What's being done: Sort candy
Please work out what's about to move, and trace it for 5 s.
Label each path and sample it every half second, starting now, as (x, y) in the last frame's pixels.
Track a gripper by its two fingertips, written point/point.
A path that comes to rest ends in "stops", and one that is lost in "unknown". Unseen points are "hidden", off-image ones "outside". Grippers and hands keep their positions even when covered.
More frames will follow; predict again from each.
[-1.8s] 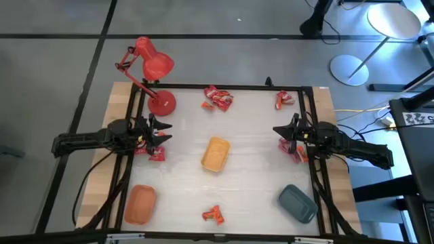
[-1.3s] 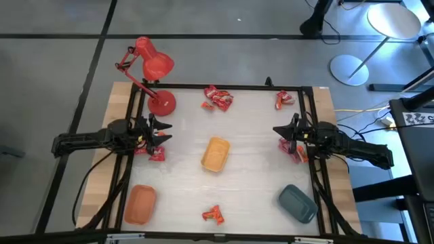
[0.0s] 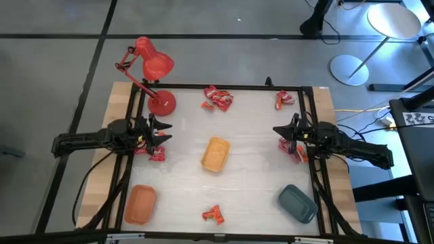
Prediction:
robot's left gripper: (172, 127)/(172, 137) (172, 127)/(172, 137) (172, 127)/(172, 137) (168, 123)/(168, 133) (170, 113)/(170, 124) (177, 109)/(177, 121) (181, 110)/(181, 122) (190, 114)/(191, 125) (214, 114)/(216, 125) (218, 110)/(221, 119) (213, 102)/(218, 109)
robot's right gripper: (273, 129)/(273, 129) (273, 129)/(273, 129) (273, 127)/(273, 127) (276, 127)/(276, 127) (275, 117)/(275, 117) (270, 118)/(270, 117) (270, 117)/(270, 117) (270, 117)/(270, 117) (270, 118)/(270, 118) (270, 118)/(270, 118) (270, 121)/(270, 121)

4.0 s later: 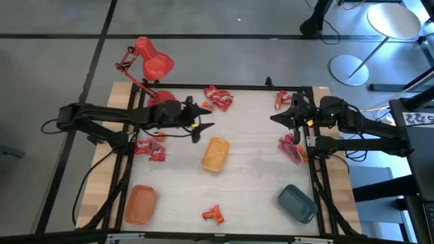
robot's left gripper: (214, 114)/(216, 125) (218, 110)/(221, 119) (213, 102)/(218, 109) (207, 102)/(213, 108) (207, 97)/(213, 104) (208, 97)/(214, 106) (208, 101)/(212, 111) (208, 103)/(210, 113) (208, 101)/(210, 111) (209, 104)/(210, 113) (208, 105)/(209, 108)

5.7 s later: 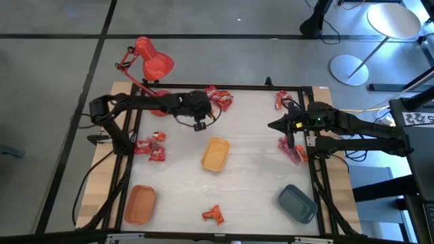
orange wrapped candy: hidden (211, 140) hidden hidden hidden hidden hidden (216, 161) (216, 161) (218, 162) (221, 162)
robot's left gripper: (206, 112)/(206, 115) (208, 137)/(208, 140) (213, 147)/(213, 150) (214, 152)/(215, 155) (213, 153)/(214, 156) (213, 150)/(215, 158) (215, 143)/(214, 151) (223, 132)/(221, 140) (225, 137)/(223, 144) (222, 141)/(222, 143) (222, 141)/(222, 141)

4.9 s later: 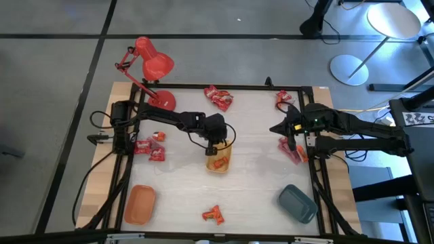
dark teal tray: (298, 204) (298, 204) (298, 204) (298, 204) (298, 204) (298, 204) (298, 204) (297, 205) (297, 208) (297, 210) (281, 197)
robot's left gripper: (222, 142)/(222, 142) (222, 136)/(222, 136) (222, 137)/(222, 137) (222, 130)/(222, 137) (215, 131)/(215, 139) (210, 148)/(211, 157) (210, 151)/(210, 159) stops
robot's right gripper: (270, 130)/(270, 130) (270, 130)/(270, 130) (270, 130)/(270, 130) (270, 130)/(270, 130) (270, 139)/(270, 139) (273, 174)/(273, 174) (283, 185)/(283, 184) (288, 190)/(284, 185) (285, 195)/(281, 191) (283, 194)/(283, 194) (274, 186)/(274, 186)

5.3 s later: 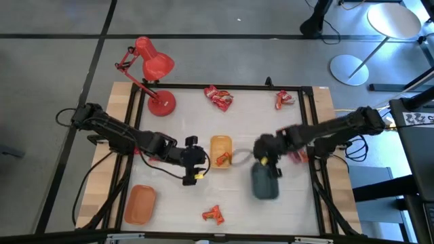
dark teal tray: (264, 181) (251, 162) (249, 155) (247, 154) stops
robot's left gripper: (205, 159)/(205, 168) (201, 154)/(201, 163) (201, 151)/(202, 160) (201, 151)/(201, 160) (201, 151)/(202, 160) (201, 151)/(202, 160) (200, 151)/(201, 160) (199, 151)/(201, 160) (171, 164)/(171, 173) (147, 176)/(147, 186) (144, 181)/(143, 190)
robot's right gripper: (261, 162)/(261, 162) (249, 146)/(249, 146) (248, 141)/(248, 141) (245, 140)/(245, 140) (245, 140)/(245, 138) (246, 138)/(246, 135) (248, 135)/(248, 131) (251, 162)/(251, 161) (257, 175)/(257, 175) (253, 170)/(253, 169) (253, 169)/(253, 168)

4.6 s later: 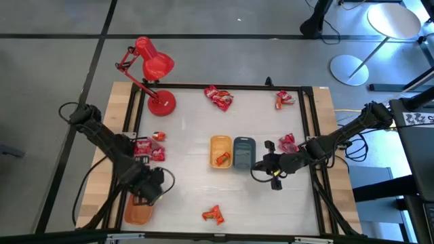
terracotta orange tray: (140, 205) (140, 204) (141, 204) (147, 206) (164, 197) (182, 175) (191, 161) (195, 152) stops
robot's left gripper: (144, 178)/(144, 188) (144, 181)/(143, 189) (144, 182)/(143, 190) (145, 188)/(145, 188) (163, 181)/(163, 181) (184, 158)/(184, 158) (188, 144)/(188, 144) (195, 139)/(195, 139) (196, 138)/(196, 138) stops

